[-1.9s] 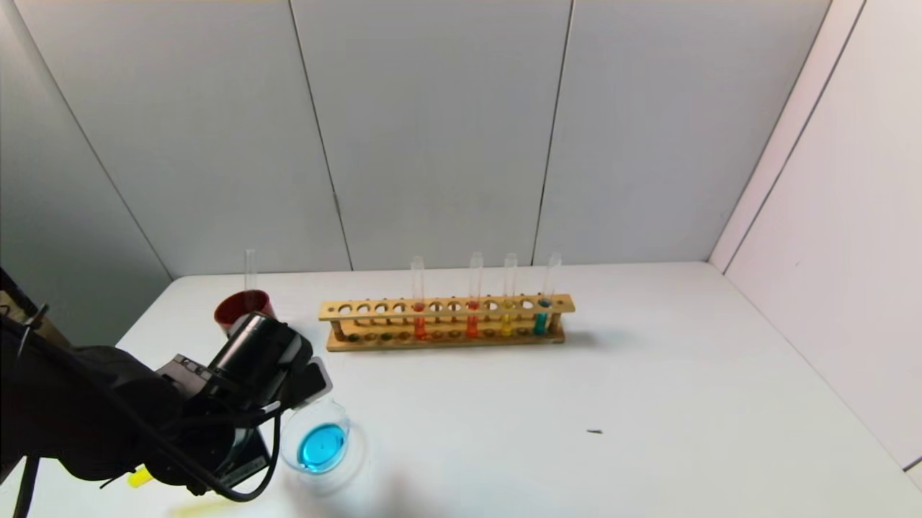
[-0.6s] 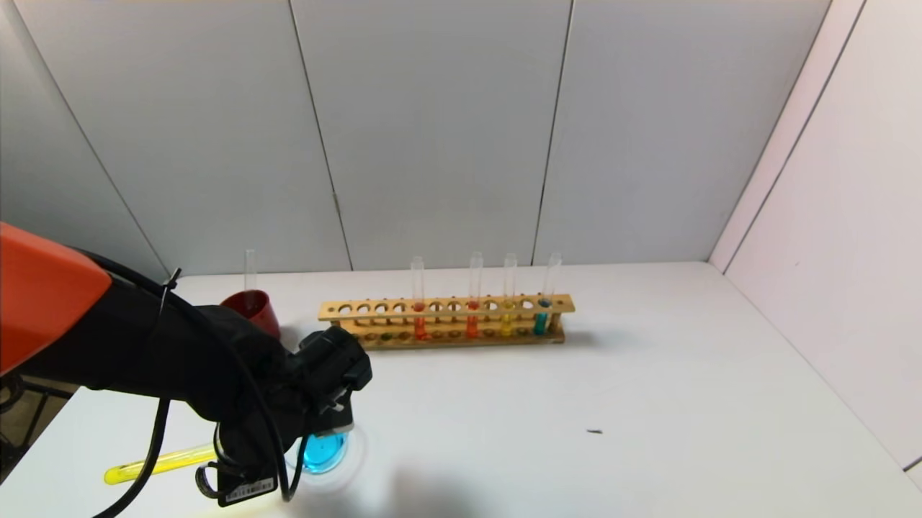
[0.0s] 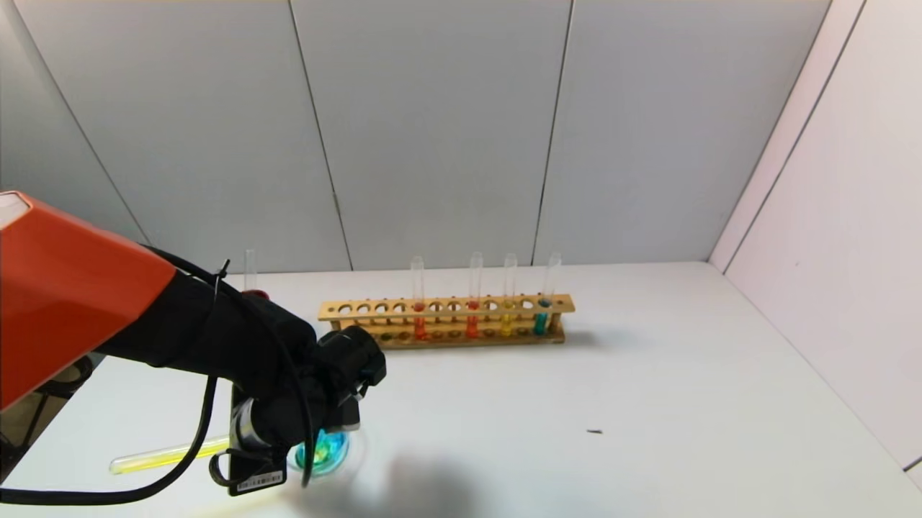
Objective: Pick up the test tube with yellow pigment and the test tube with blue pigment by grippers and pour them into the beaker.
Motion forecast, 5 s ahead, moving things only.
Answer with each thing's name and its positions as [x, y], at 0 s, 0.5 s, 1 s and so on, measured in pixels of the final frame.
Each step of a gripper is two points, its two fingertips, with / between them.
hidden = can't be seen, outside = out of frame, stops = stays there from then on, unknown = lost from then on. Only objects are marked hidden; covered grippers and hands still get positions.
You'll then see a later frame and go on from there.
test tube for yellow pigment: [213, 448] [219, 440] [221, 435] [220, 433] [218, 430] [218, 438] [222, 447] [228, 433] [227, 411] [225, 372] [221, 319]
robot's left gripper: [249, 433]/[249, 447] [252, 430]/[251, 443] [260, 429]/[259, 442] [261, 428]/[258, 441] [256, 424]/[253, 438] [259, 424]/[256, 438] [259, 434]/[261, 447] [261, 402]/[269, 413] [261, 371]/[272, 378] [245, 337]/[258, 342] [222, 285]/[235, 287]

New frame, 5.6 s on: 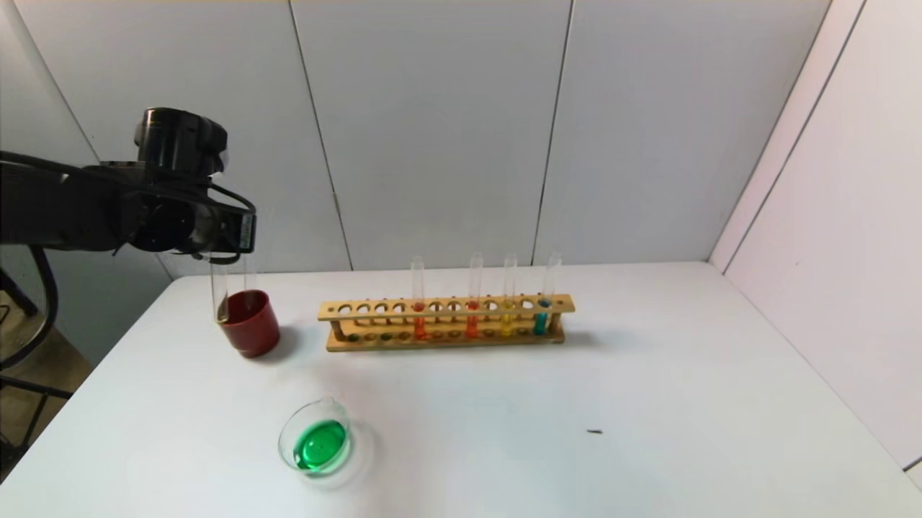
test tube for yellow pigment: [217, 255] [239, 245] [246, 255] [246, 275] [245, 291] stops
robot's left gripper: [219, 235]/[231, 236] [239, 227]/[250, 228] [247, 238]/[257, 239] [248, 258]/[260, 259] [228, 267]/[277, 268] [195, 255]/[267, 258] [83, 258]/[185, 260] outside/[3, 344] outside outside outside

